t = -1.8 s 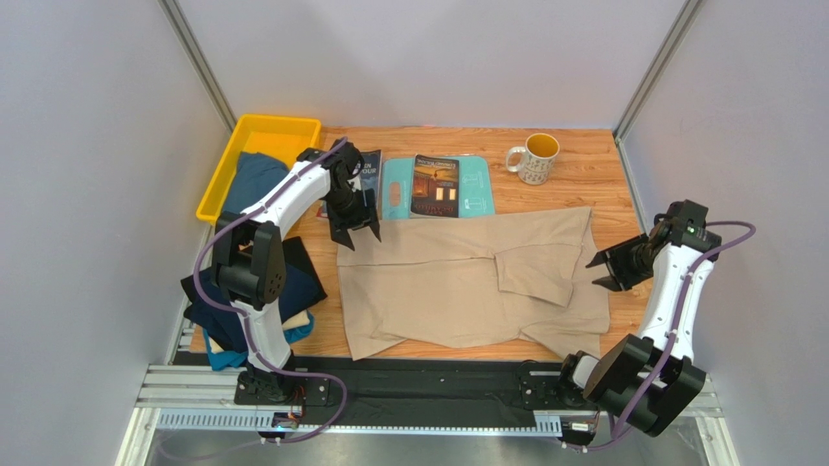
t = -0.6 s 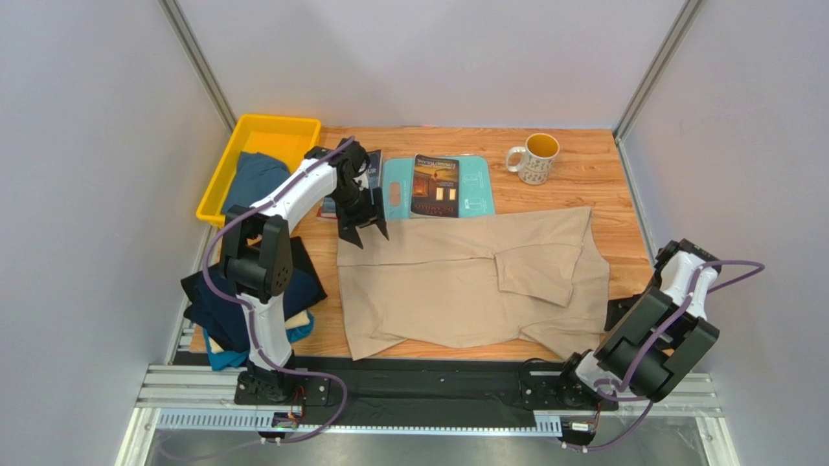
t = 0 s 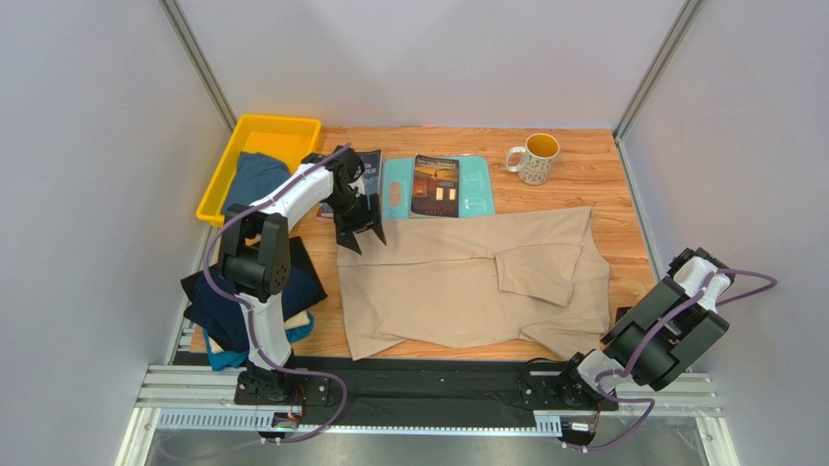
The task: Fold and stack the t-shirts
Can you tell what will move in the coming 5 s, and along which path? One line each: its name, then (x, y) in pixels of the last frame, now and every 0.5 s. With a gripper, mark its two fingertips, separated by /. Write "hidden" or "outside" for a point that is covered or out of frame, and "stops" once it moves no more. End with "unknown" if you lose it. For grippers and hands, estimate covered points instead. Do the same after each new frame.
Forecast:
robot's left gripper: (363, 252)/(385, 244) (362, 258)/(384, 249) (363, 265)/(386, 256) stops
robot's right gripper: (615, 339)/(627, 363) (611, 347)/(623, 368) (605, 352)/(617, 368) (595, 350)/(608, 363) (596, 346)/(609, 359) (593, 337)/(606, 353) (591, 346)/(602, 365) (598, 352)/(609, 372) (604, 362)/(614, 376) (606, 366)/(611, 372) (608, 367)/(608, 367)

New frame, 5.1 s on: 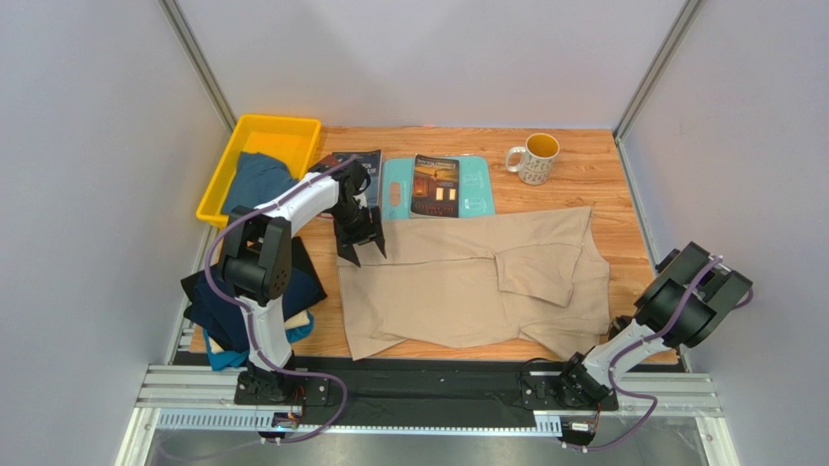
robot's left gripper: (362, 265)/(385, 257) (354, 262)/(381, 255) (338, 295)/(367, 290) (334, 328)/(363, 323) (340, 341)/(367, 337) (346, 348)/(373, 344) (343, 349)/(367, 345) (346, 352)/(369, 349) (360, 352)/(360, 352) (363, 333)/(363, 333) (348, 298)/(348, 298)
robot's right gripper: (607, 362)/(607, 362) (610, 324)/(610, 324) (598, 298)/(598, 298) (585, 282)/(585, 282) (582, 281)/(582, 281) (583, 277)/(583, 277) (580, 277)/(580, 277) (578, 278)/(578, 278) (577, 280)/(577, 280) (579, 274)/(579, 274) (583, 270)/(583, 270)

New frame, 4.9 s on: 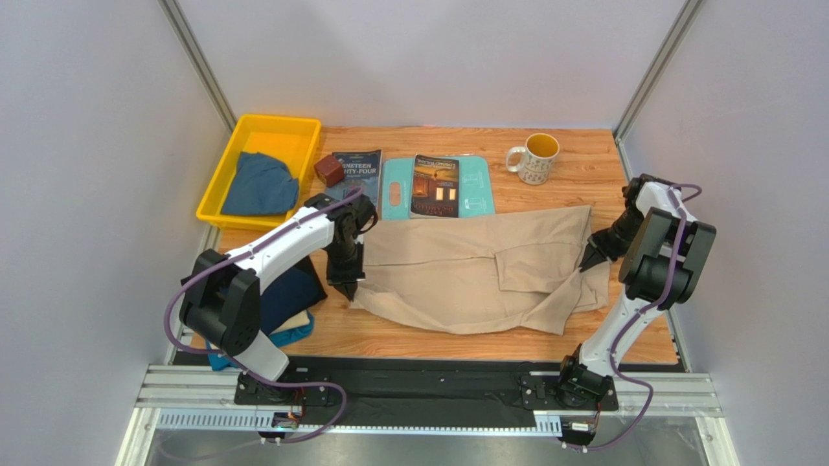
beige t-shirt: (475, 271) (477, 265) (472, 264) (461, 271) (464, 260) stops
robot's left gripper: (352, 299)/(352, 299) (339, 291)/(339, 291) (329, 277)/(329, 277) (317, 301)/(317, 301) (316, 276)/(316, 276) (327, 251)/(327, 251) (326, 249)/(326, 249) (324, 256)/(324, 256) (328, 273)/(328, 273) (325, 275)/(325, 275) (331, 249)/(331, 249)
robot's right gripper: (583, 270)/(583, 270) (585, 264)/(585, 264) (580, 254)/(580, 254) (576, 269)/(576, 269) (584, 241)/(584, 241) (573, 223)/(573, 223) (572, 212)/(572, 212) (584, 218)/(584, 218) (597, 223)/(597, 223) (591, 237)/(591, 237) (597, 214)/(597, 214)

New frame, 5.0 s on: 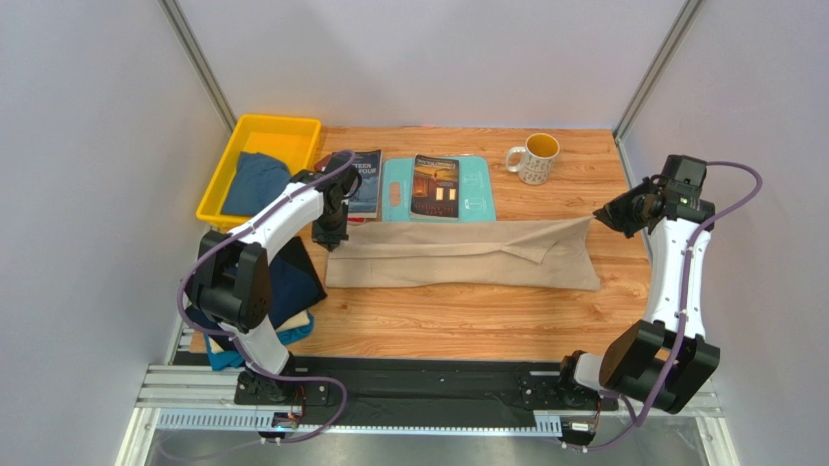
robot's left gripper: (331, 249)/(331, 249) (330, 253)/(330, 253) (330, 254)/(330, 254) (333, 244)/(333, 244) (329, 250)/(330, 250) (323, 238)/(332, 238) (338, 258)/(348, 258) (343, 271)/(350, 272) (344, 279)/(344, 279) (344, 294)/(344, 294) (346, 301)/(346, 301)
robot's right gripper: (597, 214)/(597, 214) (579, 214)/(579, 214) (569, 214)/(569, 214) (568, 214)/(568, 214) (557, 223)/(560, 225) (558, 212)/(576, 224) (551, 254)/(571, 263) (548, 273)/(561, 278) (554, 277)/(554, 277) (561, 277)/(561, 277) (574, 273)/(574, 273)

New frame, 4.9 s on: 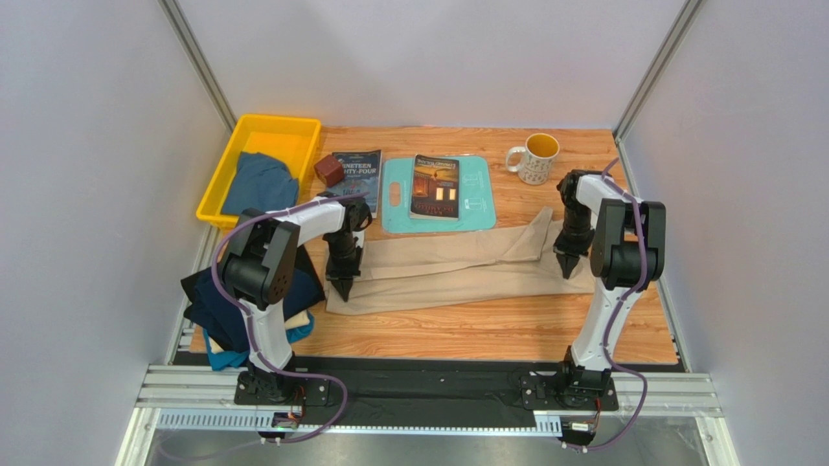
beige t-shirt: (462, 265) (460, 270) (459, 272) (457, 273) (448, 276) (437, 271) (434, 269) (434, 269) (435, 269) (437, 269) (459, 258)
white patterned mug with yellow interior: (536, 158) (536, 158) (536, 158) (536, 158) (536, 158) (519, 149) (503, 147) (495, 148) stops
robot's left gripper: (346, 299)/(346, 299) (349, 319)/(349, 319) (365, 274)/(366, 274) (360, 295)/(360, 295) (357, 317)/(357, 317) (358, 329)/(358, 329) (358, 330)/(358, 330) (356, 324)/(356, 324) (360, 303)/(360, 303) (361, 322)/(361, 322) (400, 311)/(400, 311)
robot's right gripper: (570, 276)/(570, 276) (586, 244)/(586, 244) (576, 224)/(581, 227) (557, 266)/(557, 266) (548, 257)/(548, 257) (525, 219)/(525, 219) (522, 218)/(522, 218) (523, 218)/(529, 220) (528, 227)/(529, 228) (529, 230)/(529, 230) (551, 216)/(551, 216)

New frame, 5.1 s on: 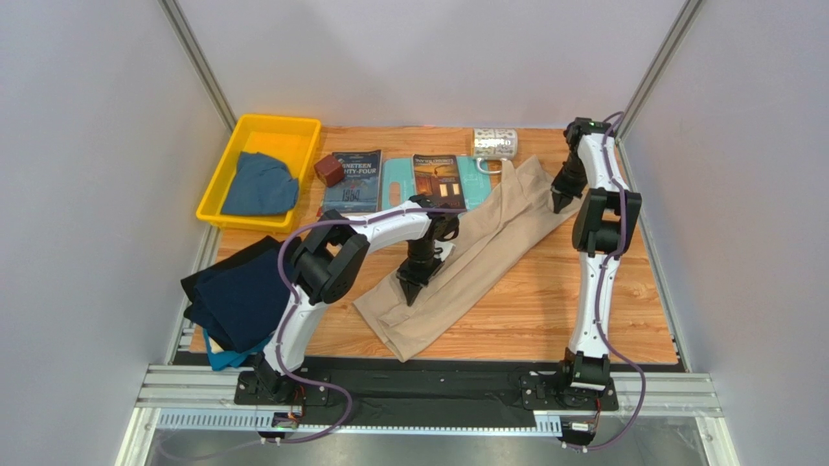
robot's left gripper: (411, 305)/(411, 305) (424, 307)/(424, 307) (418, 289)/(419, 289) (401, 281)/(402, 281) (399, 285)/(400, 285) (399, 285)/(399, 285) (396, 282)/(396, 283) (377, 280)/(379, 280) (370, 286)/(370, 287) (372, 300)/(372, 300) (414, 291)/(414, 291)
robot's right gripper: (560, 213)/(560, 213) (552, 197)/(559, 202) (538, 184)/(550, 195) (514, 191)/(527, 201) (521, 198)/(532, 205) (532, 215)/(532, 215) (535, 221)/(538, 223) (544, 209)/(552, 213) (549, 207)/(554, 210) (547, 219)/(547, 219) (551, 188)/(563, 197)

